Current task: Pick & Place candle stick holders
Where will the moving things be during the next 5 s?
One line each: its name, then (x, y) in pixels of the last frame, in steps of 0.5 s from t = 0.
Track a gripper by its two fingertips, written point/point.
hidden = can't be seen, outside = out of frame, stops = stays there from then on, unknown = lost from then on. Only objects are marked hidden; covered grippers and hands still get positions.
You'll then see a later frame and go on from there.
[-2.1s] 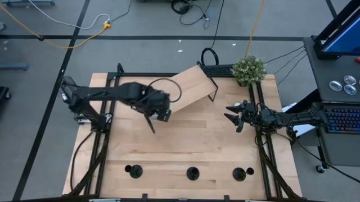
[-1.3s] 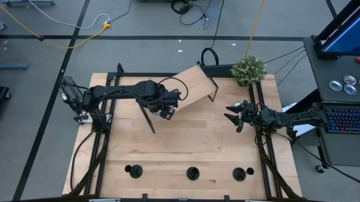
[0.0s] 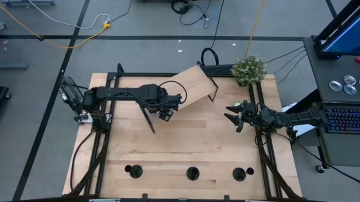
robot's left gripper: (148, 106)/(159, 113) (144, 96)/(155, 100) (138, 82)/(148, 87) (138, 89)/(147, 94) (139, 99)/(145, 106) (134, 100)/(139, 106) (130, 103)/(136, 108) (130, 102)/(136, 108) (132, 105)/(137, 112) (137, 108)/(141, 114) (136, 108)/(141, 114)
robot's right gripper: (224, 114)/(226, 108) (224, 114)/(226, 108) (228, 109)/(228, 104) (230, 107)/(230, 102) (231, 103)/(231, 99) (231, 98)/(234, 94) (232, 99)/(238, 97) (233, 104)/(238, 103) (234, 104)/(237, 104) (235, 102)/(241, 102) (242, 104)/(248, 106)

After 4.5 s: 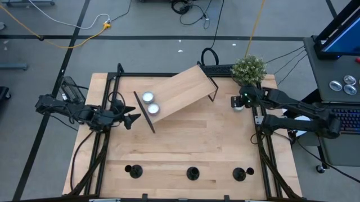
pale green candle in a blue patterned tin: (238, 107) (238, 107) (238, 107) (238, 107) (238, 107) (238, 107) (237, 105) (234, 104) (232, 103) stops
robot's right gripper: (235, 102)/(241, 102) (242, 104)/(248, 106) (243, 105)/(248, 106) (244, 108)/(247, 108) (242, 107)/(244, 107) (242, 108)/(242, 109) (242, 107)/(242, 107) (238, 104)/(238, 104) (235, 103)/(238, 104) (235, 103)/(237, 103) (234, 104)/(234, 104)

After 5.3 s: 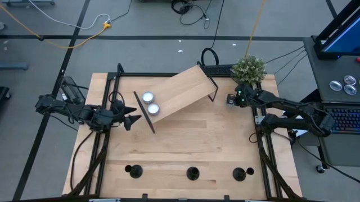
pale green candle in a blue patterned tin: (231, 103) (229, 100) (221, 99) (213, 99) (205, 99) (199, 103) (193, 106) stops
robot's left gripper: (138, 109)/(142, 116) (140, 107)/(143, 113) (142, 104)/(142, 109) (150, 101)/(151, 109) (165, 101)/(170, 112) (179, 101)/(184, 112) (183, 102)/(188, 115) (186, 101)/(189, 115) (187, 99)/(192, 112) (191, 100)/(195, 113) (193, 102)/(196, 116)
robot's right gripper: (234, 102)/(234, 102) (231, 100)/(231, 100) (226, 99)/(226, 99) (219, 94)/(219, 94) (205, 95)/(205, 95) (196, 101)/(196, 101) (195, 102)/(195, 102) stops

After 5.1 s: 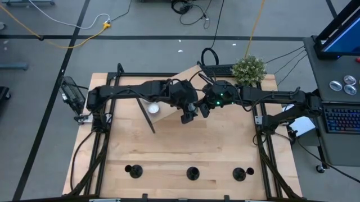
pale green candle in a blue patterned tin: (191, 107) (191, 107) (192, 106) (191, 104) (186, 102) hidden hidden (169, 86) (167, 91) (164, 92) (162, 93)
robot's left gripper: (194, 101)/(197, 114) (193, 100)/(196, 113) (194, 103)/(197, 114) (195, 103)/(197, 113) (189, 100)/(192, 110) (182, 86)/(187, 95) (170, 77)/(176, 86) (172, 82)/(179, 90) (168, 86)/(176, 92) (163, 86)/(171, 93) (164, 87)/(171, 94)

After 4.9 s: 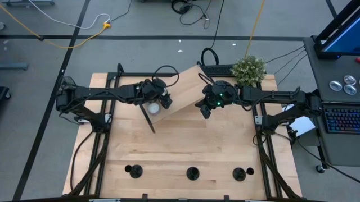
robot's left gripper: (164, 87)/(171, 94) (162, 87)/(169, 93) (160, 79)/(167, 86) (152, 87)/(155, 94) (153, 114)/(155, 123) (158, 125)/(162, 133) (148, 148)/(153, 153) (120, 165)/(129, 169) (118, 164)/(128, 169) (118, 165)/(128, 170) (130, 165)/(131, 166)
robot's right gripper: (195, 105)/(195, 105) (195, 105)/(195, 105) (195, 105)/(195, 105) (198, 107)/(198, 107) (210, 109)/(210, 109) (226, 110)/(226, 110) (230, 111)/(230, 111) stops

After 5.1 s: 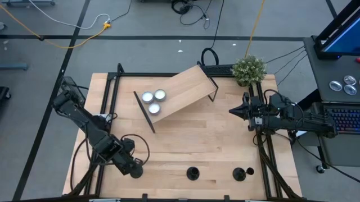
black candlestick holder: (134, 170) (151, 160) (170, 130) (187, 120) (193, 116) (194, 114) (194, 114) (193, 109) (190, 102) (190, 84) (191, 68)
robot's left gripper: (131, 165)/(132, 165) (145, 155)/(145, 155) (160, 126)/(161, 126) (176, 112)/(176, 112) (185, 109)/(185, 109) (187, 109)/(187, 109) (188, 110)/(189, 111) (189, 110)/(189, 110) (184, 103)/(187, 107) (163, 89)/(167, 96) (151, 97)/(157, 103)
robot's right gripper: (229, 111)/(229, 111) (230, 110)/(230, 110) (222, 110)/(221, 109) (203, 114)/(202, 110) (192, 113)/(191, 108) (188, 115)/(188, 110) (188, 114)/(188, 111) (188, 113)/(188, 112) (189, 108)/(189, 108) (186, 80)/(186, 79) (190, 56)/(190, 56)

